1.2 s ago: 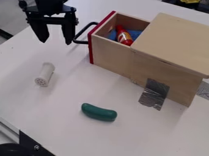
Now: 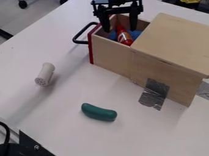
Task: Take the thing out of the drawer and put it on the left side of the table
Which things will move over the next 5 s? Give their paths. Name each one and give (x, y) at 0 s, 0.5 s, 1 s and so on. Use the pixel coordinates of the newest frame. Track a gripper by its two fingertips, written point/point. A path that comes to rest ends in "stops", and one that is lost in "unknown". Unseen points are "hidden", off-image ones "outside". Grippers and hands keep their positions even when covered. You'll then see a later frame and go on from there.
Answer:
red ketchup bottle: (124, 36) (124, 36) (124, 36) (124, 36) (124, 36) (125, 36) (126, 36) (127, 37) (126, 36) (125, 34) (119, 28)
black robot gripper: (107, 32)/(133, 31) (116, 31)/(142, 29) (117, 33)/(143, 32) (115, 39)/(141, 37) (113, 43)/(139, 42) (116, 42)/(136, 42) (121, 40)/(131, 40) (120, 40)/(131, 40) (115, 41)/(134, 41) (110, 41)/(135, 40) (105, 34)/(130, 33)

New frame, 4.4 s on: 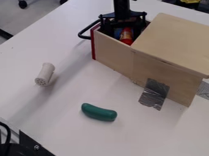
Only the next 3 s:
red ketchup bottle: (126, 36) (120, 29) (114, 23) (101, 23) (64, 48) (44, 79) (50, 93)
black robot gripper: (110, 43)/(136, 42) (106, 35)/(131, 35) (102, 28)/(125, 27) (92, 27)/(113, 27) (55, 51)/(75, 54) (36, 81)/(56, 85) (42, 95)/(61, 98)

